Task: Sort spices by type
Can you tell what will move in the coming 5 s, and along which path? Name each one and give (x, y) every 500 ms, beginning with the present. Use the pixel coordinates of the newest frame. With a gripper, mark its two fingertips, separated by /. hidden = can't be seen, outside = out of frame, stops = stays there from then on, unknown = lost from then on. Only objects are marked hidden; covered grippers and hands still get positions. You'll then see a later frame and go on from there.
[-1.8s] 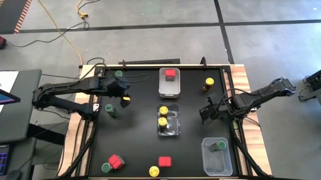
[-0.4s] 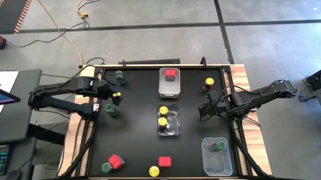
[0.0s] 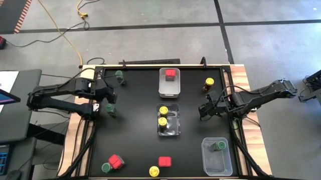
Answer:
green-capped spice jar: (111, 111) (111, 111) (111, 110) (112, 110) (116, 111) (128, 113) (142, 110) (155, 104) (164, 97) (165, 122) (166, 138)
robot's left gripper: (101, 96)/(113, 99) (104, 105)/(116, 106) (104, 108)/(116, 108) (106, 110)/(115, 110) (113, 111)/(119, 111) (123, 116)/(129, 115) (138, 115)/(144, 115) (144, 107)/(150, 108) (156, 95)/(162, 97) (167, 114)/(171, 119) (167, 131)/(170, 139)
robot's right gripper: (199, 107)/(206, 104) (199, 108)/(206, 104) (199, 108)/(206, 104) (199, 108)/(206, 104) (199, 108)/(206, 104) (199, 108)/(205, 104) (199, 109)/(206, 104) (201, 112)/(207, 106) stops

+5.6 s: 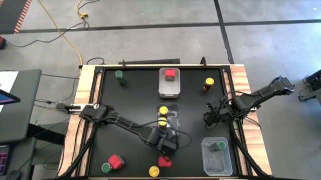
green-capped spice jar: (166, 154) hidden hidden hidden hidden hidden (164, 146) stops
robot's left gripper: (159, 145)/(164, 151) (159, 147)/(165, 151) (160, 145)/(167, 148) (159, 145)/(167, 149) (154, 140)/(162, 145) (158, 138)/(162, 148) (162, 133)/(163, 144) (142, 127)/(142, 136) (131, 123)/(129, 132) stops
robot's right gripper: (204, 115)/(209, 109) (204, 115)/(209, 109) (204, 115)/(209, 109) (204, 115)/(209, 109) (204, 116)/(209, 109) (195, 124)/(198, 117) (189, 132)/(190, 124) (169, 139)/(172, 128) (163, 147)/(166, 136) (161, 147)/(164, 136) (160, 146)/(164, 132)

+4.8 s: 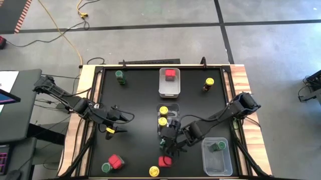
green-capped spice jar: (164, 146) (164, 146) (164, 146) (164, 146) (164, 146) (164, 146) (164, 146) (164, 146) (165, 147) (169, 147) (188, 143)
robot's right gripper: (160, 145)/(164, 133) (162, 148)/(165, 135) (161, 150)/(165, 137) (162, 152)/(167, 140) (161, 151)/(166, 140) (161, 150)/(166, 138) (161, 149)/(165, 139) (162, 149)/(165, 140) (162, 149)/(165, 142) (164, 147)/(166, 139) (179, 139)/(181, 131)

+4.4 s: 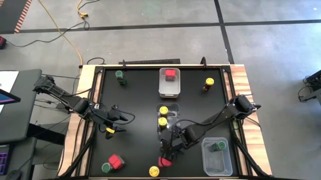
green-capped spice jar: (165, 147) (184, 143) (204, 139) (209, 143) (212, 145) stops
robot's right gripper: (163, 148)/(165, 141) (175, 141)/(177, 133) (202, 141)/(202, 132) (213, 146)/(212, 137) (211, 148)/(210, 140) (210, 150)/(209, 142) stops

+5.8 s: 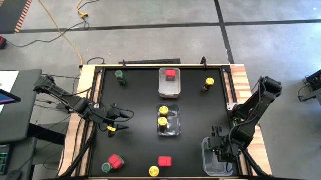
robot's right gripper: (210, 151)/(209, 142) (210, 151)/(209, 142) (211, 149)/(210, 141) (211, 150)/(210, 141) (210, 150)/(209, 141) (210, 150)/(209, 141) (210, 151)/(209, 139) (214, 152)/(211, 139) (215, 155)/(212, 141) (181, 134)/(185, 123) (172, 122)/(179, 115)

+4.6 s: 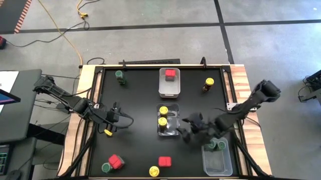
yellow-capped spice jar: (208, 85) (208, 85) (208, 85) (208, 85) (208, 85) (208, 85) (208, 85) (208, 85) (207, 83) (200, 87) (189, 96)
robot's left gripper: (130, 118)/(128, 128) (130, 118)/(128, 128) (130, 108)/(131, 117) (131, 102)/(132, 111) (131, 100)/(133, 109) (126, 94)/(129, 102) (121, 92)/(123, 101) stops
robot's right gripper: (176, 129)/(182, 121) (174, 116)/(182, 111) (193, 92)/(203, 90) (203, 77)/(212, 74) (207, 74)/(217, 74) (204, 80)/(214, 80) (203, 83)/(214, 83) (206, 84)/(214, 84) (206, 84)/(214, 83) (201, 80)/(207, 77) (182, 97)/(185, 90)

